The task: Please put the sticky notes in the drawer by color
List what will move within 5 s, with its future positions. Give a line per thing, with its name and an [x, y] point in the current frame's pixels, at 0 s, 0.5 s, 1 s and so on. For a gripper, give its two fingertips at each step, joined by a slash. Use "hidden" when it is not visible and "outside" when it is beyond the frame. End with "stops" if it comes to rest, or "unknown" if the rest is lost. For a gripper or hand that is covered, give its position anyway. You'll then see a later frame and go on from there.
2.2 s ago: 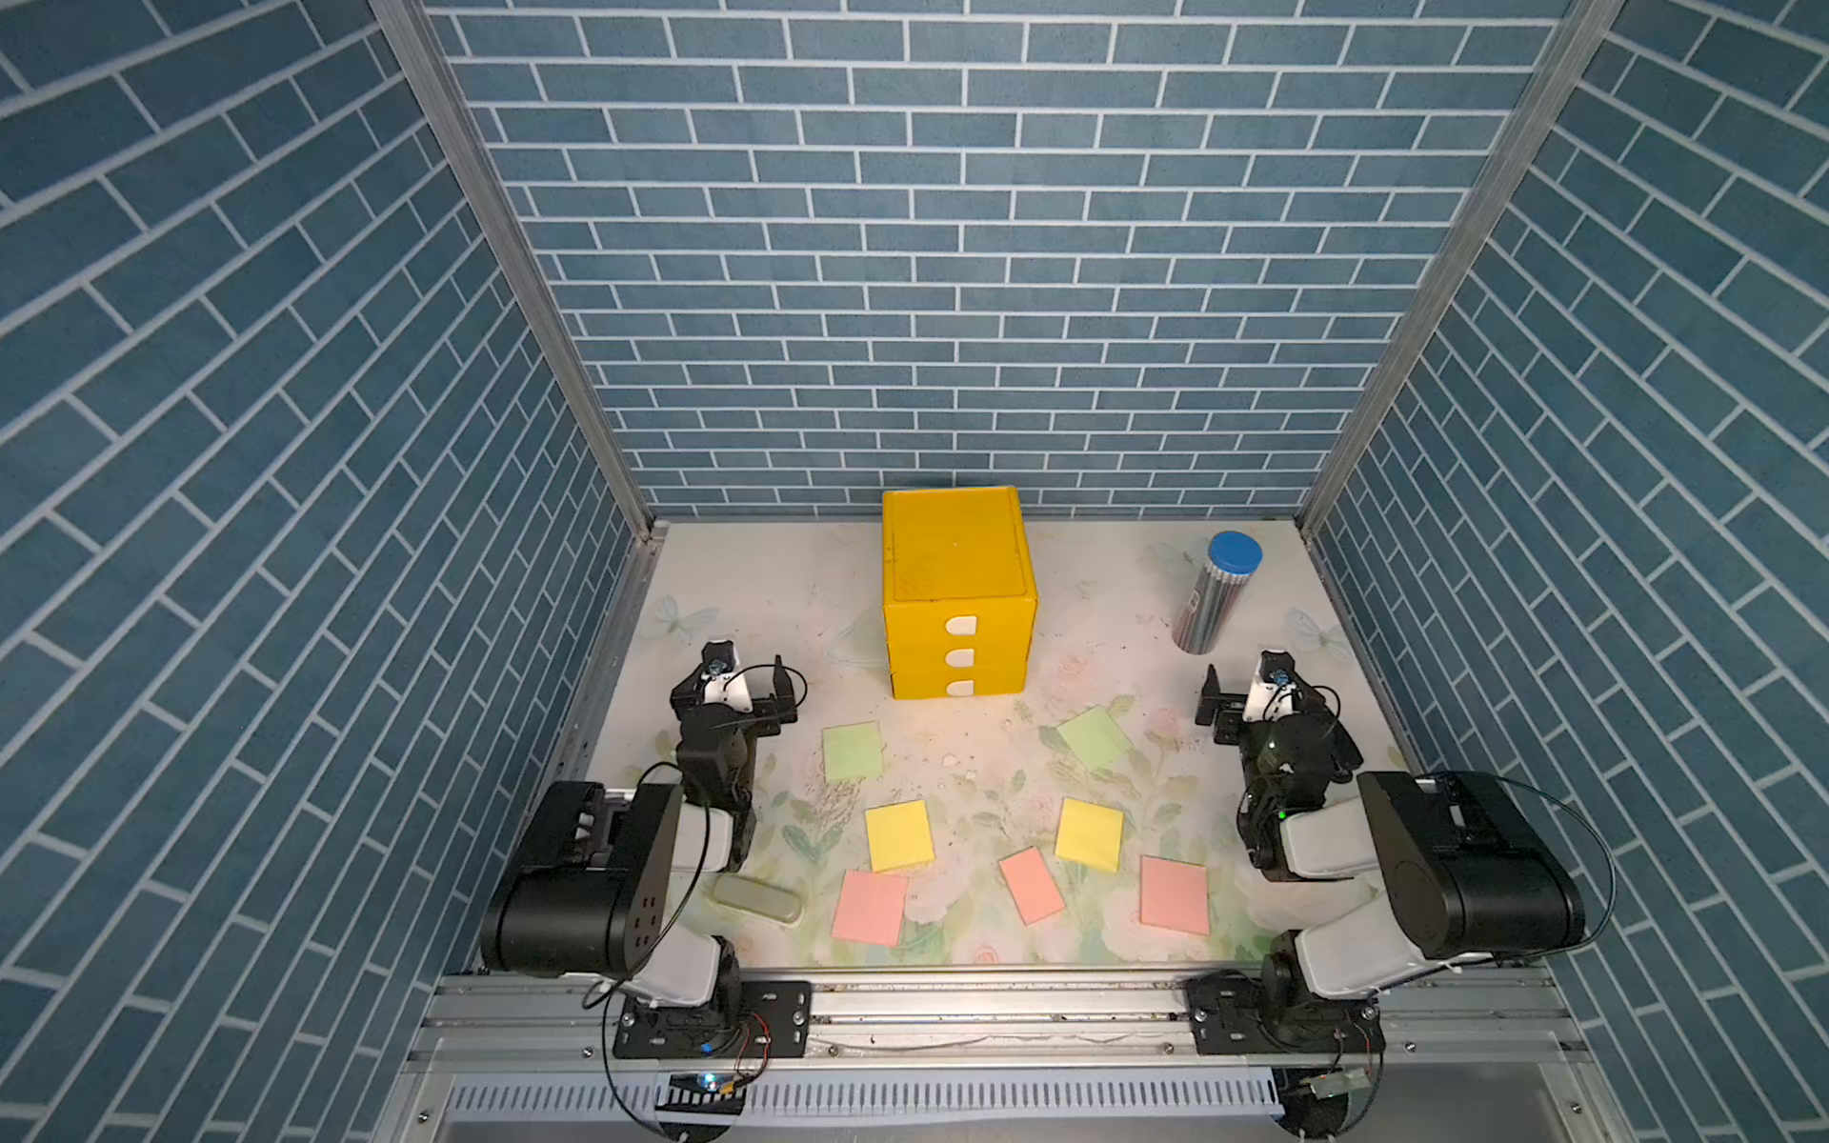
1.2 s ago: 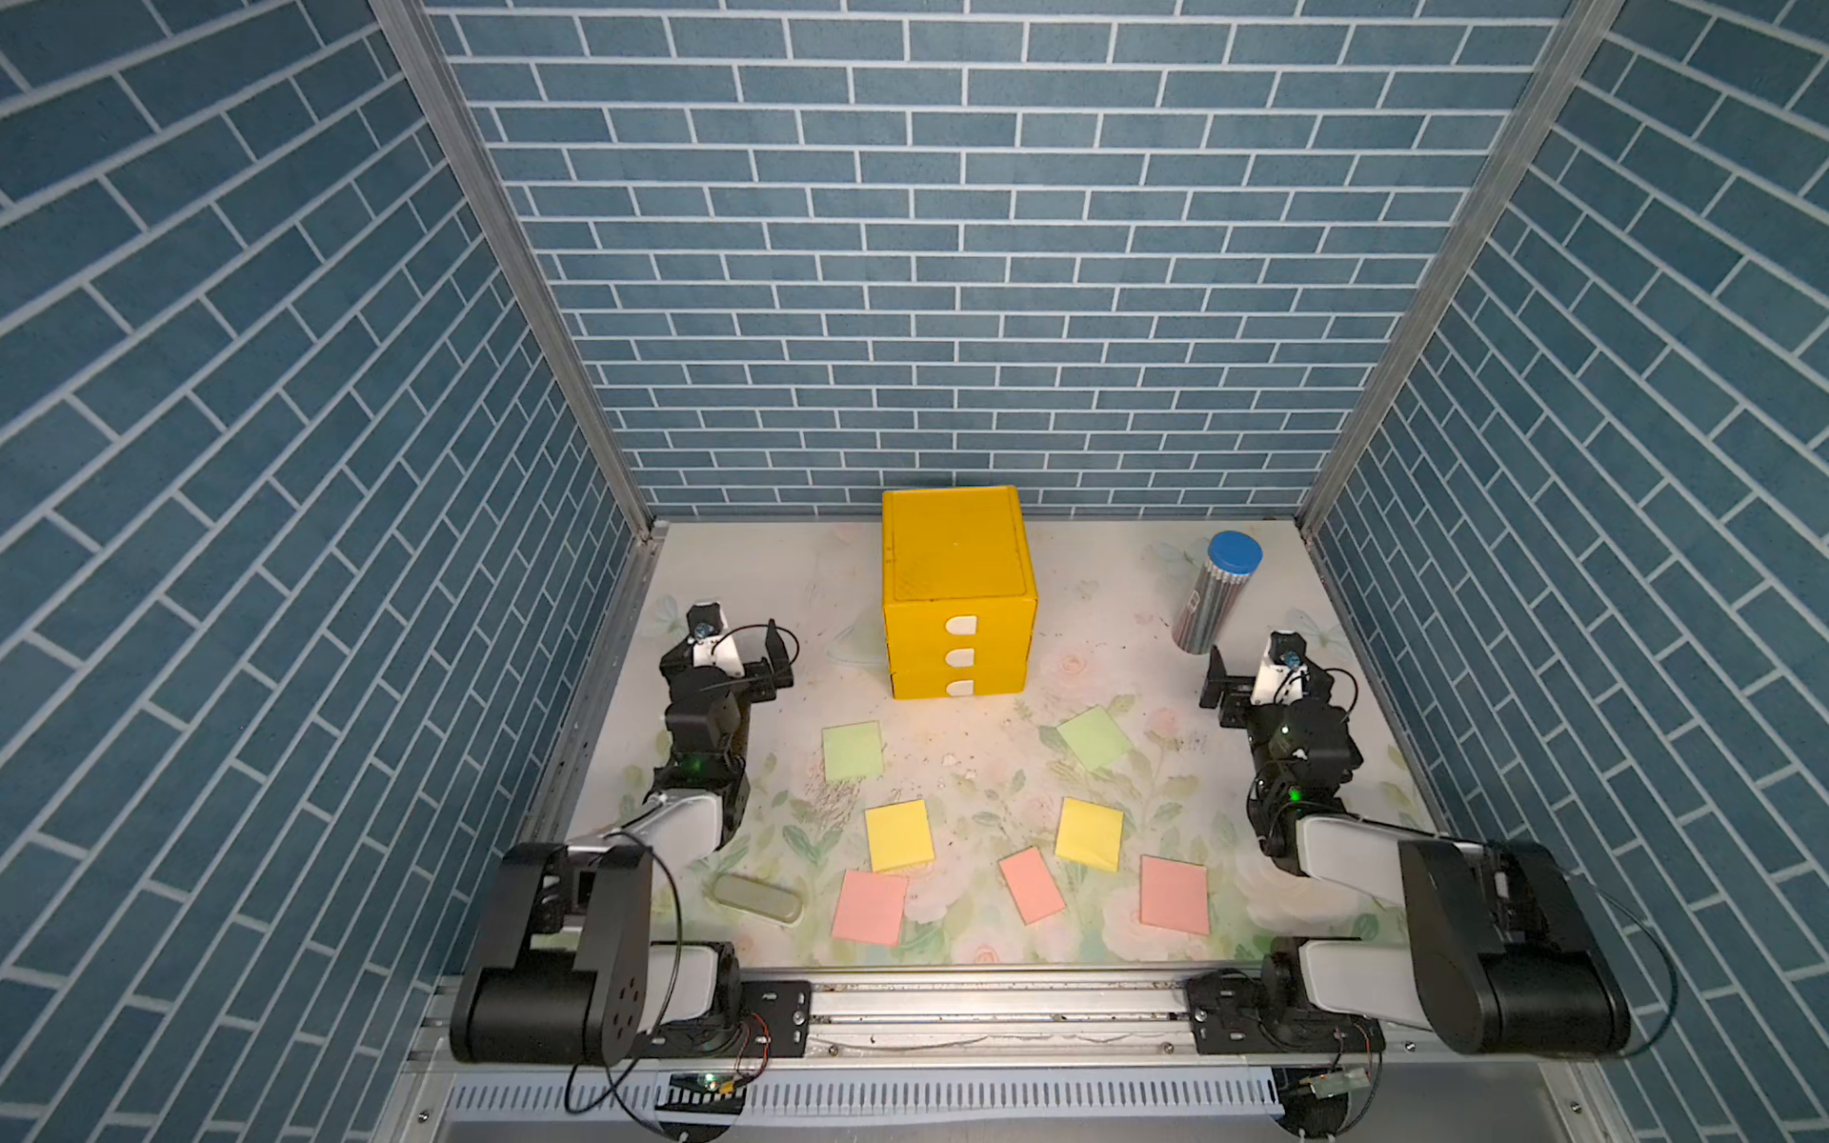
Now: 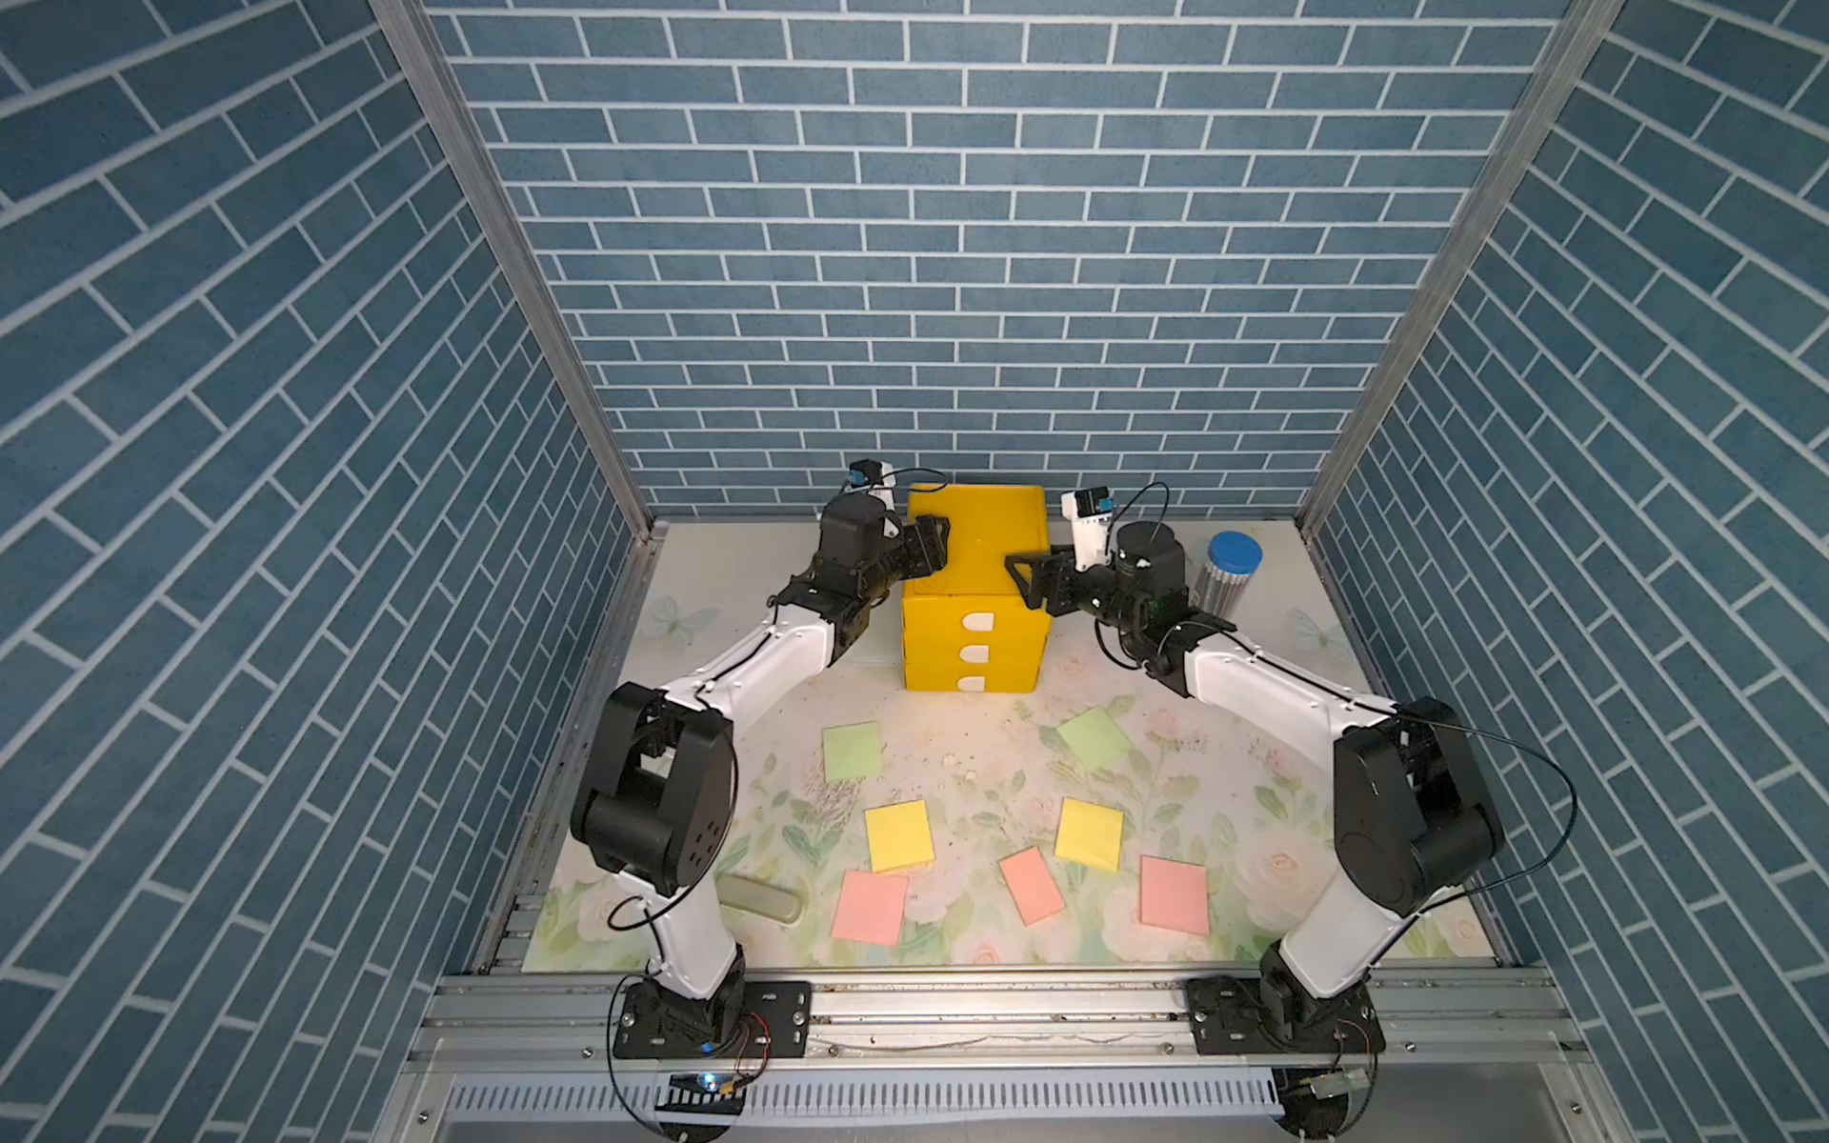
yellow top drawer: [977, 612] [987, 609] [989, 609] [989, 609] [989, 609] [989, 609] [989, 609] [989, 622] [989, 636] stops
robot's right gripper: [1005, 561]/[1048, 551] [1017, 557]/[1056, 550] [1032, 569]/[1067, 529] [1002, 654]/[1018, 608] [985, 654]/[997, 609] [969, 644]/[979, 605] [975, 640]/[981, 608] [971, 660]/[975, 633] [971, 716]/[977, 686] [964, 734]/[971, 694] [973, 692]/[996, 636]

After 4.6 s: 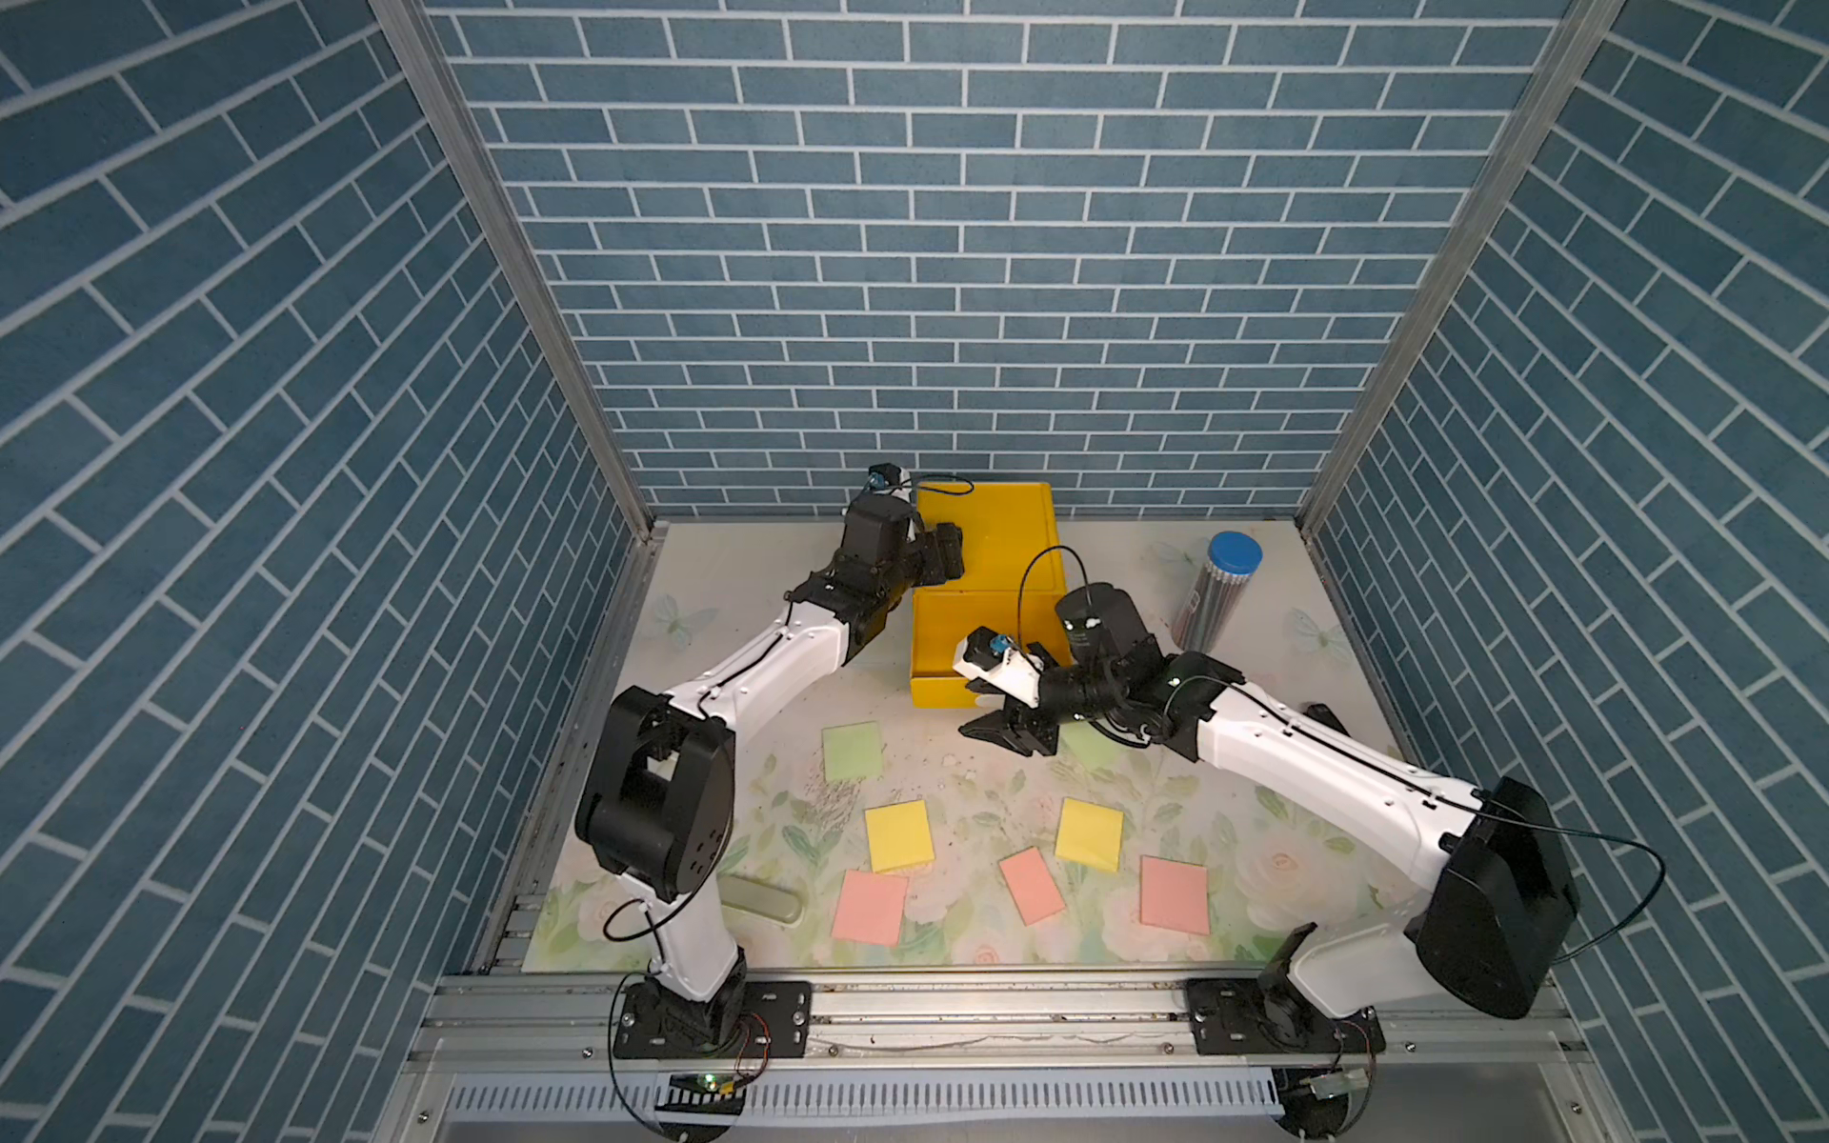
robot's left gripper: [905, 539]/[961, 533] [897, 509]/[962, 499] [856, 600]/[919, 590] [843, 634]/[908, 624] [838, 637]/[904, 628] stops
robot's right gripper: [962, 730]/[970, 689] [992, 678]/[1026, 626] [1087, 787]/[1155, 788] [1075, 835]/[1145, 848] [1052, 836]/[1123, 844] [1061, 844]/[1122, 843] [1078, 840]/[1146, 835] [1055, 818]/[1129, 820] [1049, 835]/[1124, 838] stops

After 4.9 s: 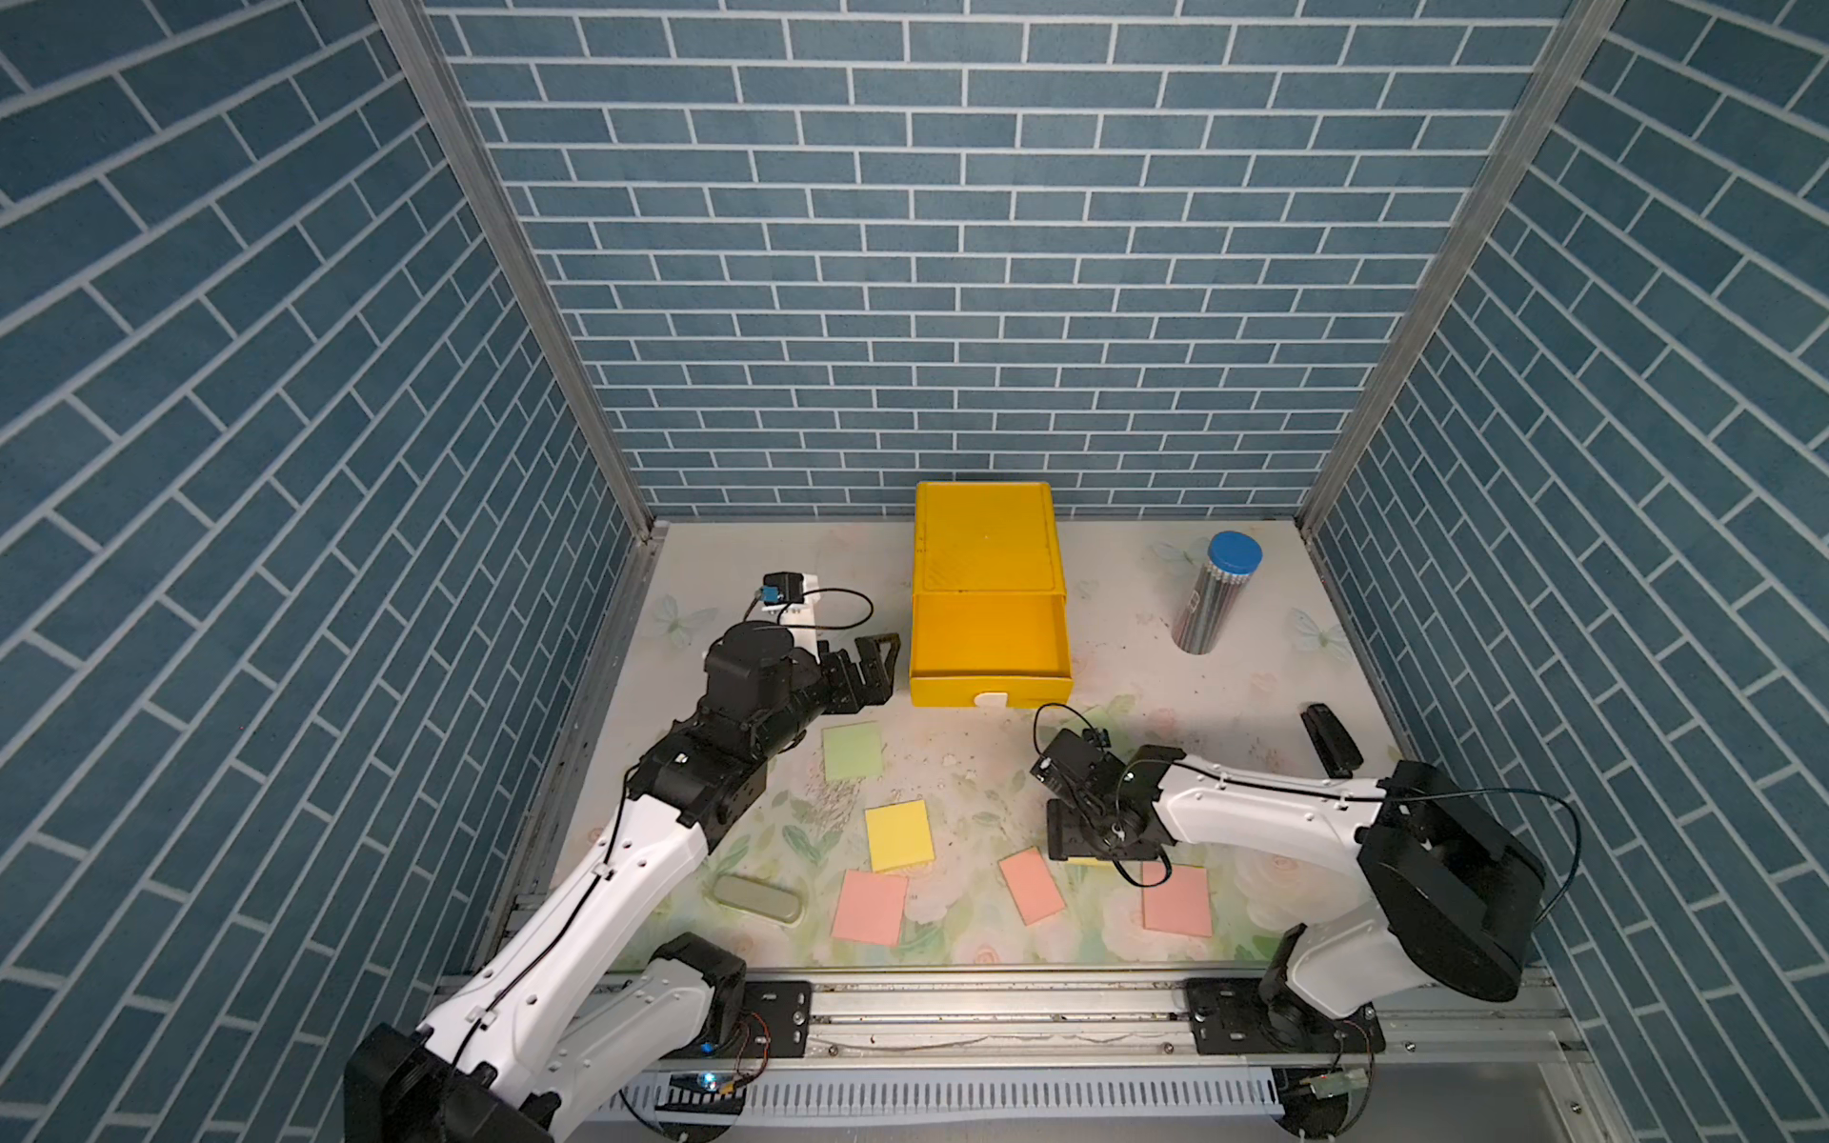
yellow sticky note pad: [1092, 834] hidden hidden hidden [1058, 630] [1014, 637] stops
robot's left gripper: [830, 644]/[898, 640] [831, 645]/[898, 639] [833, 645]/[900, 639] [838, 645]/[904, 639] [834, 649]/[901, 642] [829, 654]/[897, 646] [827, 659]/[895, 650] [819, 699]/[890, 689] [857, 821]/[933, 822] [869, 832]/[945, 833] [866, 847]/[940, 847]
robot's right gripper: [1058, 842]/[1119, 842] [1064, 842]/[1120, 840] [1075, 812]/[1132, 810] [1097, 714]/[1161, 717] [1009, 625]/[1070, 620] [973, 648]/[1029, 639] [989, 646]/[1052, 638] [981, 635]/[1048, 627] [1068, 648]/[1137, 646] [1100, 710]/[1166, 708] [1102, 722]/[1169, 720]

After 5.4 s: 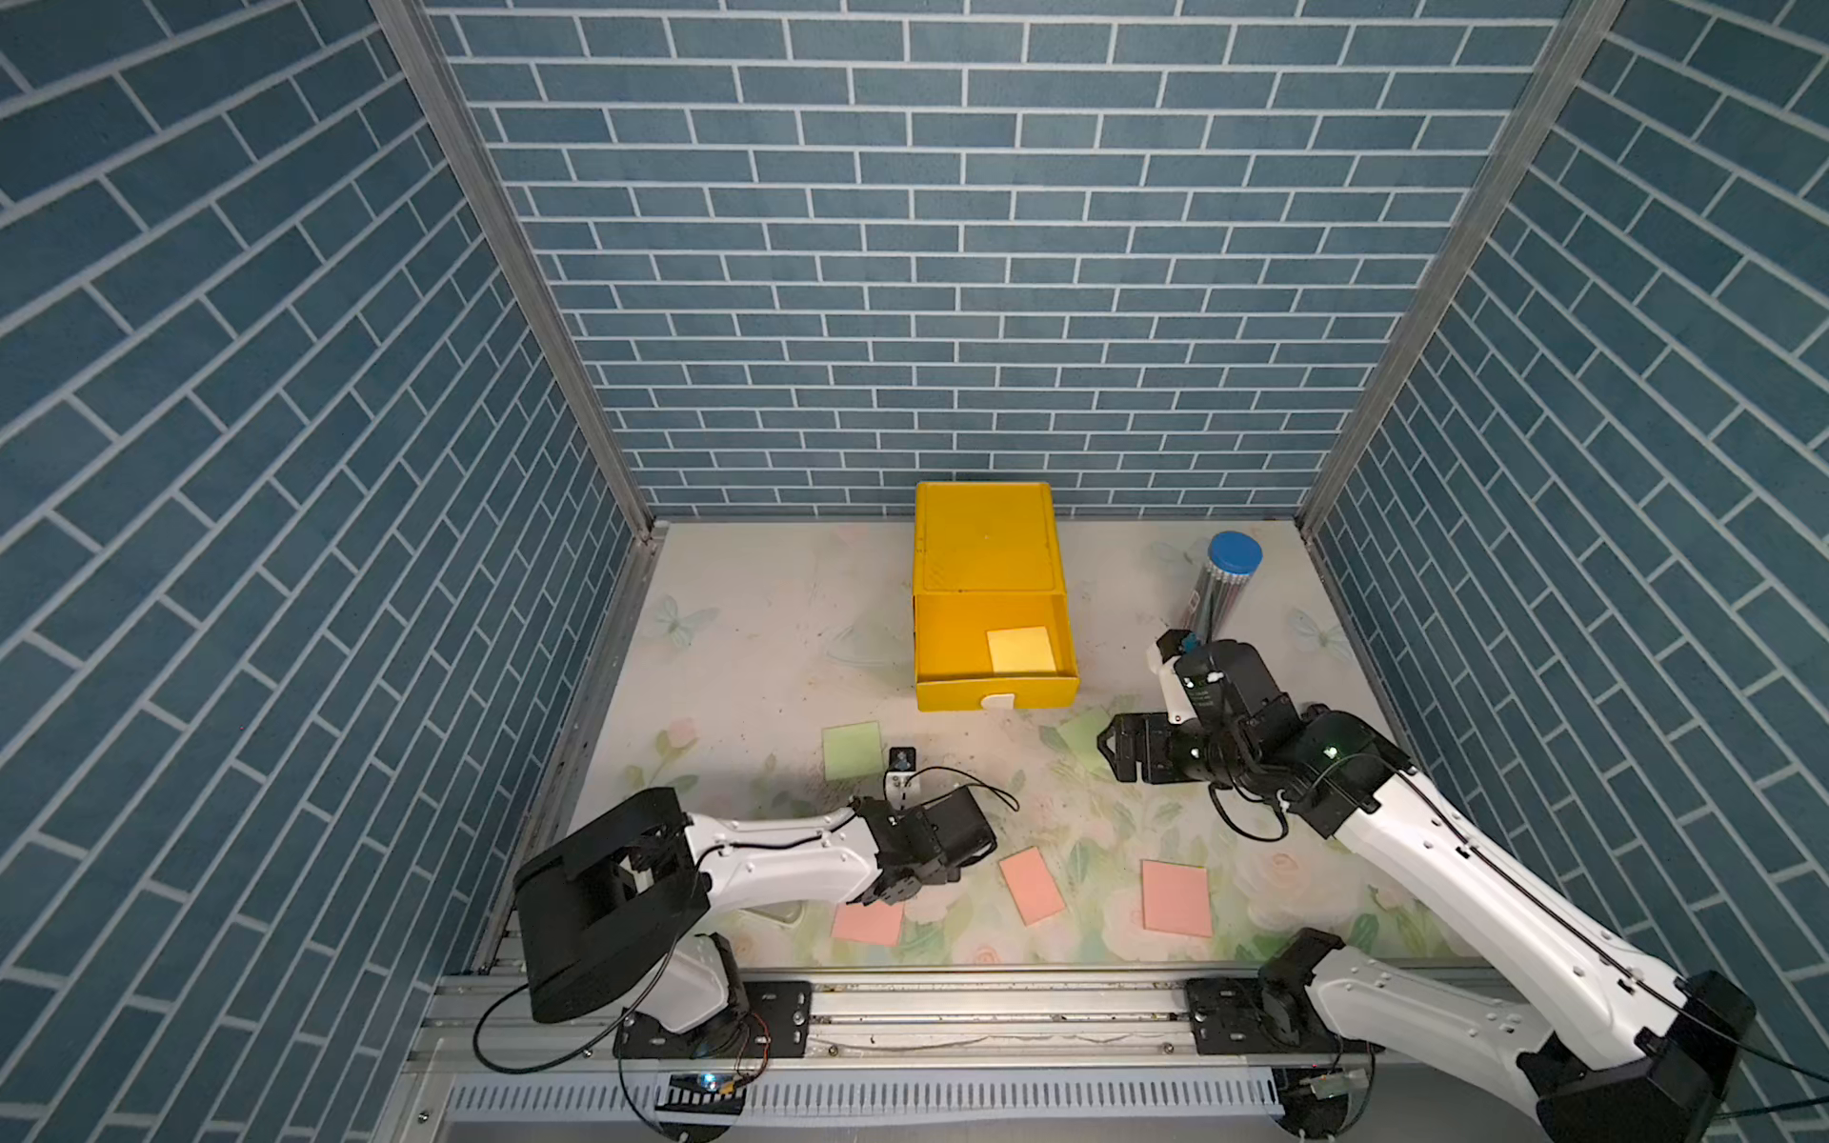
robot's left gripper: [873, 846]/[939, 846] [879, 842]/[937, 844] [860, 841]/[915, 844] [858, 791]/[917, 791] [885, 678]/[949, 680] [953, 615]/[1008, 627] [954, 626]/[1013, 642] [948, 623]/[1019, 641] [925, 544]/[1006, 547] [903, 545]/[955, 545] [913, 552]/[950, 553]
robot's right gripper: [1101, 740]/[1166, 737] [1100, 745]/[1164, 741] [1096, 743]/[1158, 739] [1087, 748]/[1147, 744] [1083, 747]/[1141, 743] [1086, 758]/[1143, 754] [1082, 754]/[1138, 749] [1077, 750]/[1133, 746] [1029, 744]/[1063, 730] [971, 722]/[1005, 707] [953, 655]/[990, 640]

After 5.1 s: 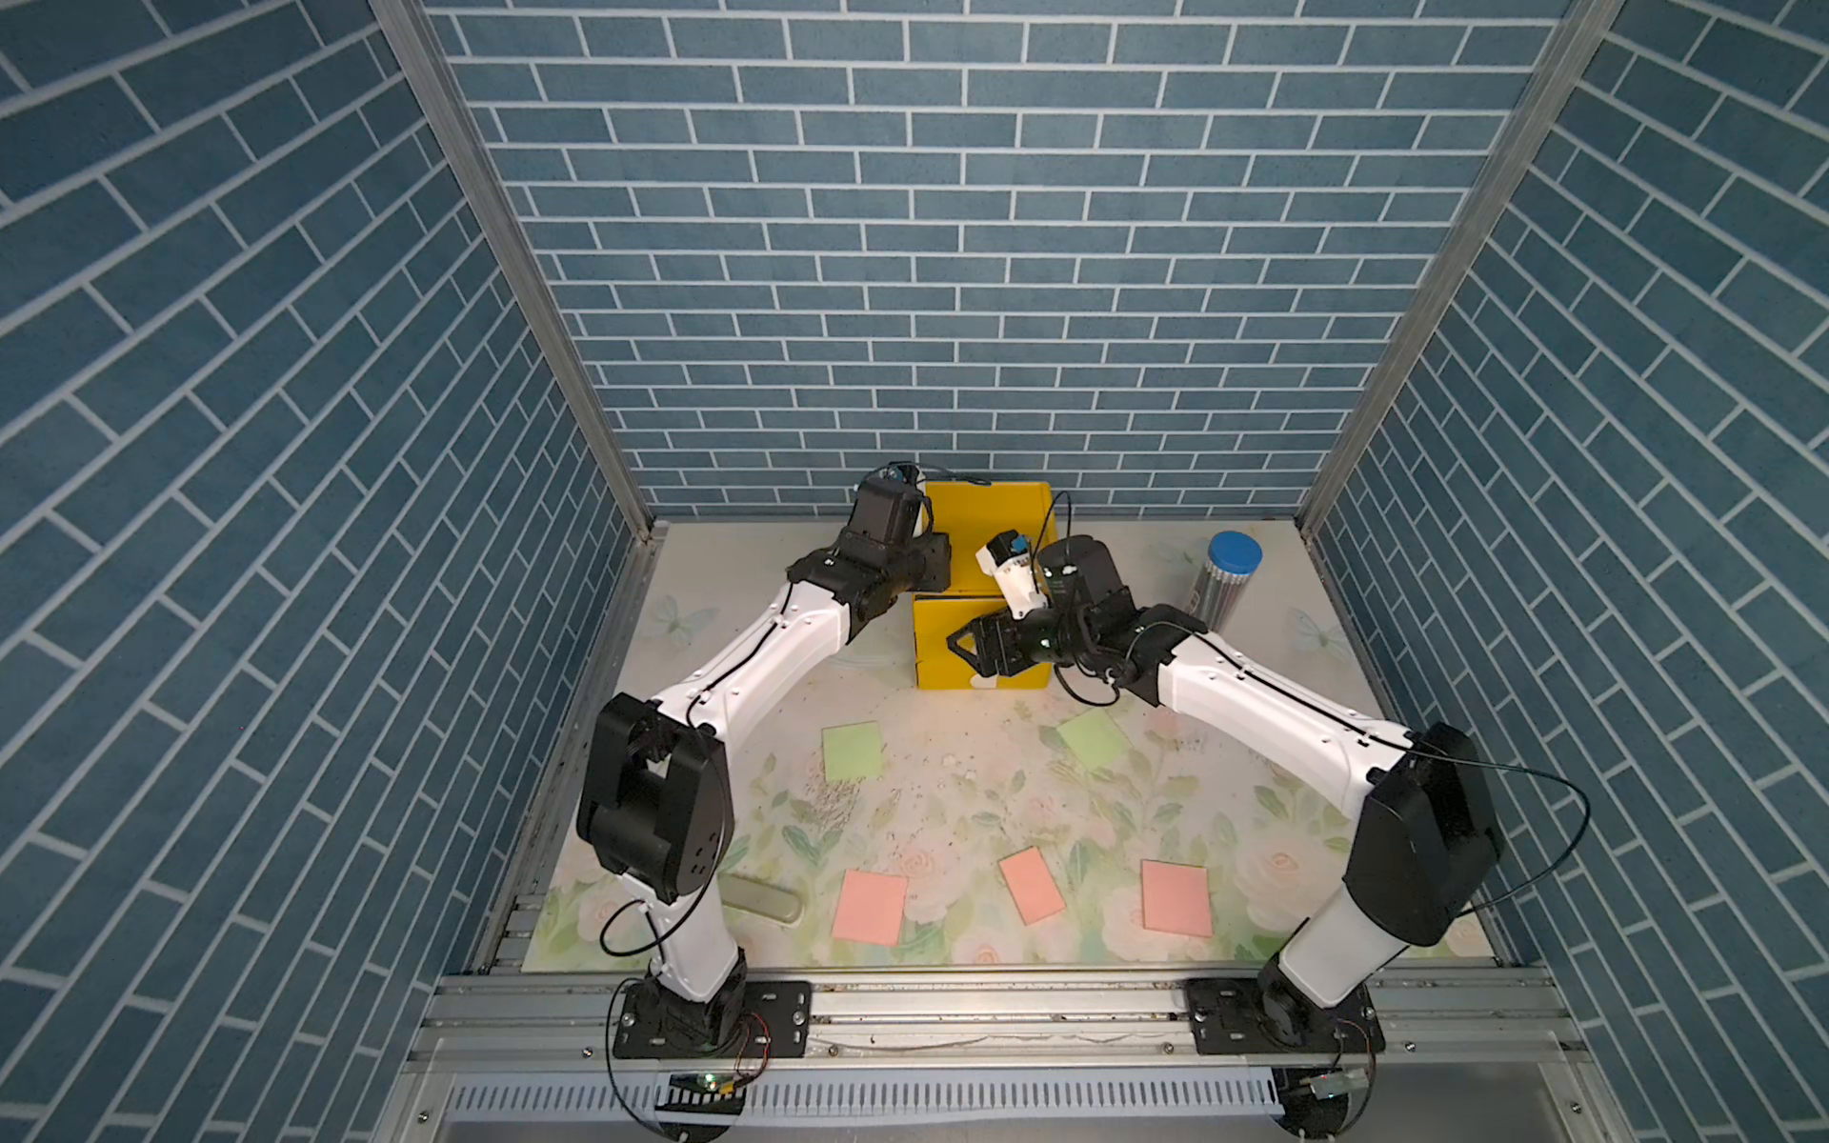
yellow middle drawer: [983, 646] [985, 643] [986, 643] [986, 643] [982, 641] [979, 650] [977, 666] [974, 689] stops
robot's right gripper: [948, 643]/[986, 627] [950, 645]/[989, 622] [993, 695]/[1021, 638] [978, 683]/[996, 628] [978, 684]/[990, 637] [975, 695]/[984, 654] [967, 761]/[974, 719] [975, 788]/[983, 741] [976, 740]/[1001, 684] [1014, 653]/[1054, 620] [1021, 634]/[1057, 608]

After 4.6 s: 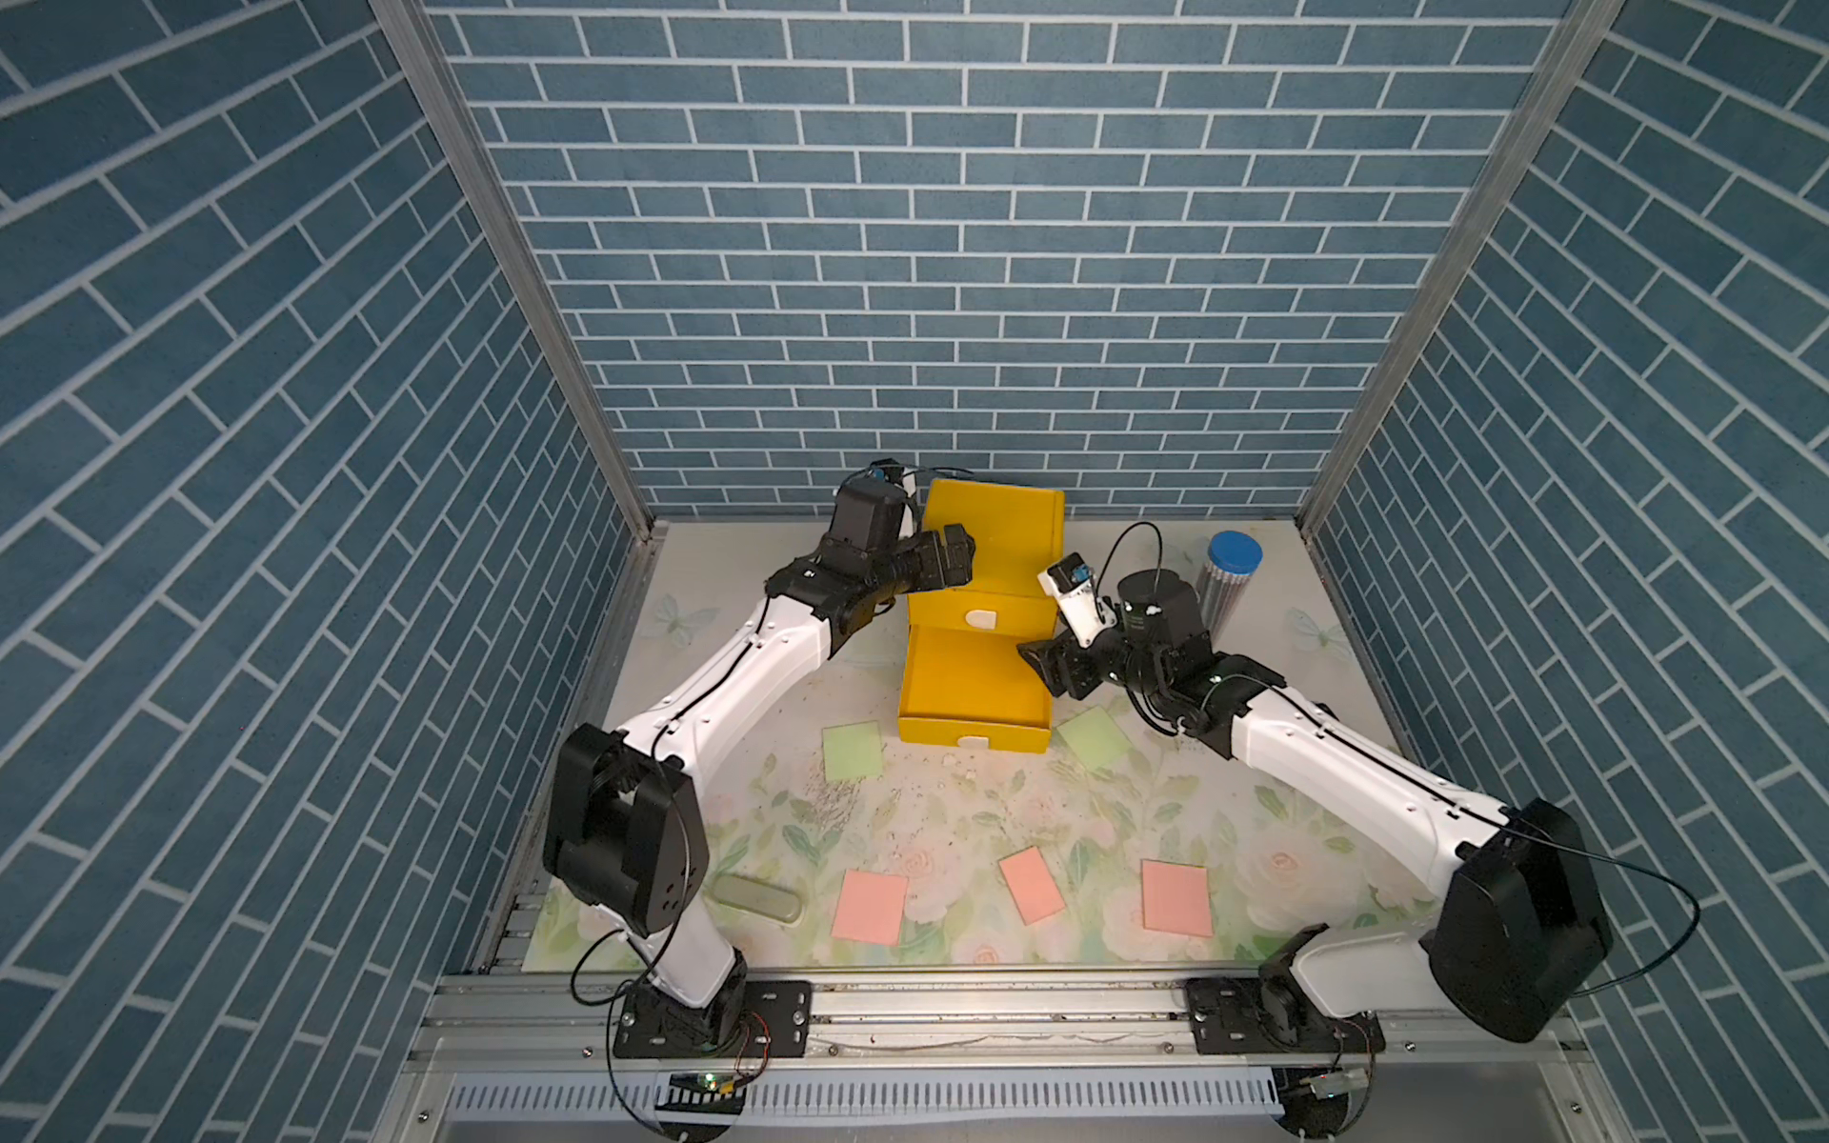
green sticky note pad: [1094, 740] [1094, 740] [1094, 740] [1094, 739] [1096, 737] [1097, 735] [1098, 724] [1100, 718] [1102, 717] [1104, 713] [1108, 701]
robot's left gripper: [907, 552]/[973, 544] [879, 552]/[948, 543] [864, 605]/[934, 597] [859, 597]/[929, 590] [858, 601]/[928, 594] [856, 604]/[927, 598] stops
robot's right gripper: [1020, 648]/[1060, 617] [1034, 643]/[1074, 616] [1094, 696]/[1160, 679] [1080, 741]/[1141, 726] [1076, 766]/[1137, 747] [1077, 755]/[1133, 736] [1076, 748]/[1131, 730] [1082, 741]/[1127, 726] [1081, 738]/[1122, 725] [1082, 732]/[1124, 719] [1096, 717]/[1140, 705]

